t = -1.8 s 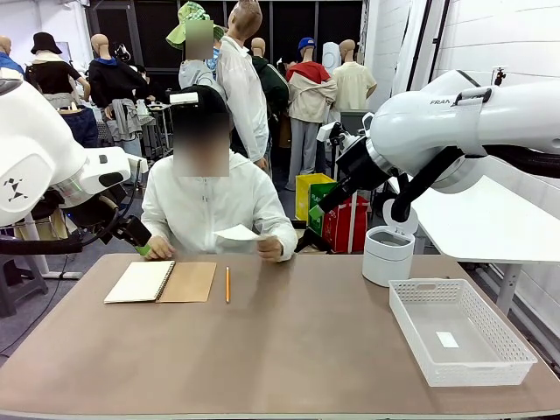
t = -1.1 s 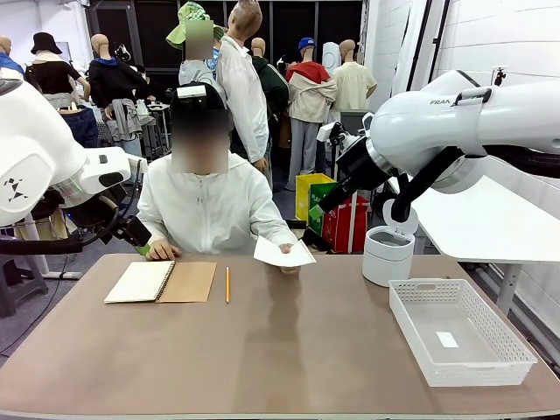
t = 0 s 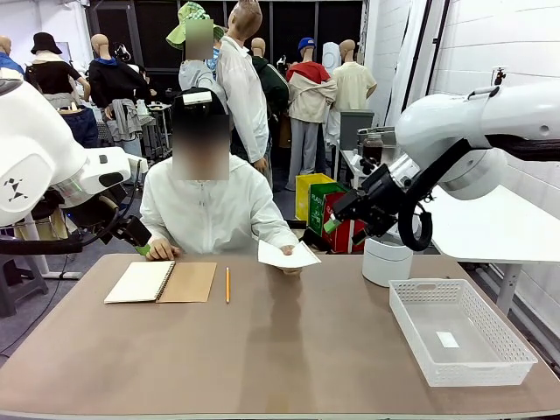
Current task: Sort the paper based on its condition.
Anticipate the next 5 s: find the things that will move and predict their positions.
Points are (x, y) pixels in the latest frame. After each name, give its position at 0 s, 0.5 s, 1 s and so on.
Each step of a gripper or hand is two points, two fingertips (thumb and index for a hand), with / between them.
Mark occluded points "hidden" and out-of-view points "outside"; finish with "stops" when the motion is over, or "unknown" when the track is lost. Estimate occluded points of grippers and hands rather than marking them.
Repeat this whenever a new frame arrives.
white sheet of paper: (288, 255) (289, 256) (291, 256) (292, 257) (293, 257) (295, 257) (297, 258) (298, 258) (296, 259) (294, 260) (338, 253)
hand on the right: (287, 252)/(282, 262) (288, 253)/(282, 263) (288, 253)/(283, 263) (289, 253)/(284, 263) (290, 253)/(285, 264) (291, 253)/(286, 264) (293, 253)/(287, 264) (294, 253)/(288, 264) (294, 254)/(288, 266) (293, 254)/(289, 268) (252, 270)/(258, 278)
robot's right gripper: (354, 244)/(327, 232) (354, 243)/(327, 231) (354, 262)/(329, 239) (344, 275)/(328, 240) (333, 288)/(320, 252) (322, 283)/(313, 250) (323, 274)/(317, 249) (319, 267)/(317, 254) (320, 264)/(318, 258) (319, 260)/(319, 260) (346, 234)/(346, 234)

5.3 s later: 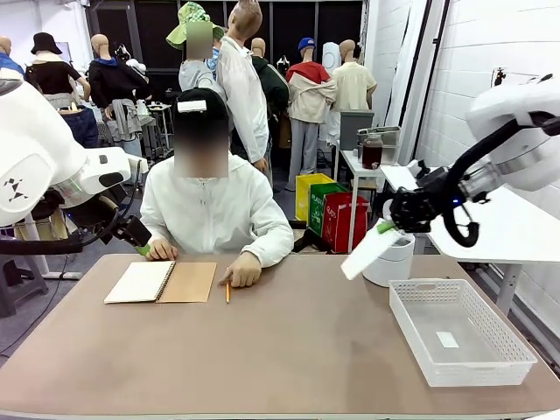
white sheet of paper: (371, 249) (417, 263) (431, 271) (434, 285) (441, 304) (445, 325) (444, 333) (445, 332) (454, 327) (464, 323) (469, 319)
orange pencil: (227, 284) (226, 280) (182, 254) (173, 244) (152, 248) (133, 266) (129, 273) stops
hand on the left: (177, 254)/(172, 258) (179, 168)/(173, 161) (174, 168)/(168, 154) (168, 214)/(163, 214) (154, 251)/(151, 259) (146, 271)/(144, 280) (148, 283)/(146, 291) stops
hand on the right: (220, 283)/(235, 284) (222, 276)/(231, 283) (183, 254)/(191, 259) (173, 242)/(175, 250) (166, 251)/(162, 265) (166, 265)/(157, 289) (167, 263)/(154, 293) stops
robot's right gripper: (378, 232)/(378, 231) (430, 251)/(429, 251) (436, 252)/(436, 252) (448, 267)/(448, 267) (455, 292)/(454, 292) (454, 313)/(454, 313) (463, 327)/(463, 326) (469, 328)/(461, 326) (487, 324)/(457, 318) (497, 307)/(455, 300) (493, 304)/(451, 296)

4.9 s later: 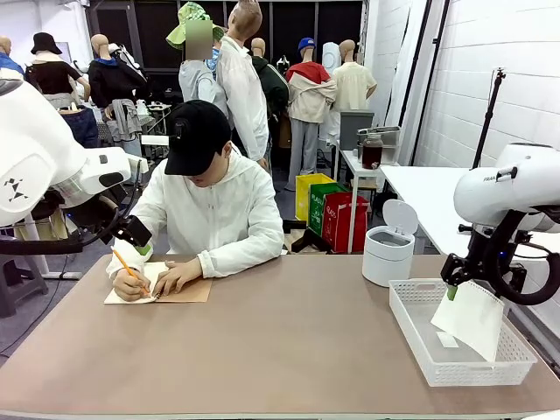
white sheet of paper: (471, 319) (465, 321) (452, 324) (441, 326) (443, 330) (446, 335) stops
orange pencil: (131, 272) (126, 271) (125, 271) (126, 271) (125, 271) stops
robot's right gripper: (495, 305)/(453, 298) (490, 309)/(447, 299) (488, 327)/(445, 317) (473, 327)/(431, 322) (483, 328)/(442, 329) (484, 321)/(444, 327) (481, 315)/(441, 320) (481, 316)/(441, 321) (476, 309)/(436, 313) (445, 265)/(405, 267) (396, 242)/(362, 244)

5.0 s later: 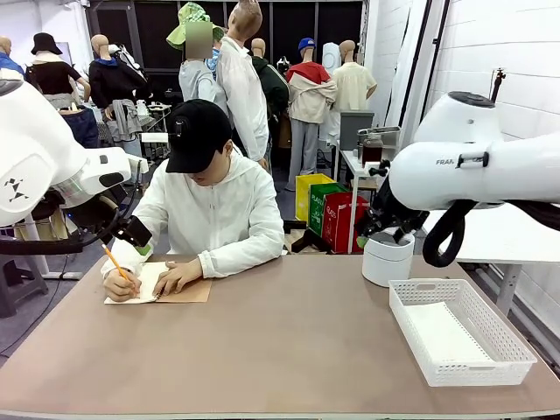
hand on the right: (165, 263)/(153, 294) (165, 263)/(153, 294) (165, 263)/(153, 294) (165, 263)/(153, 294) (164, 265)/(152, 291) (162, 266)/(149, 285) stops
robot's right gripper: (396, 242)/(362, 244) (376, 230)/(350, 235) stops

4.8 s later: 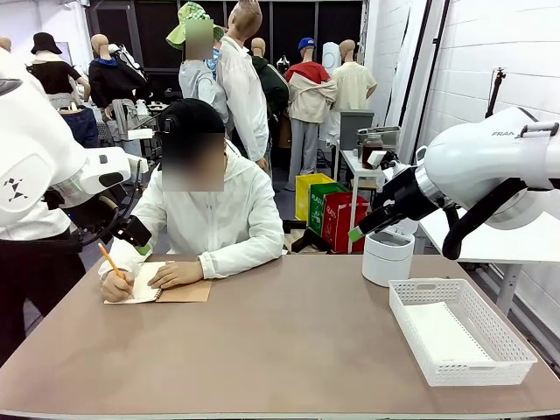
hand on the left: (133, 280)/(130, 291) (130, 280)/(127, 291) (130, 280)/(127, 291) (128, 280)/(125, 291) (124, 280)/(122, 291) stops

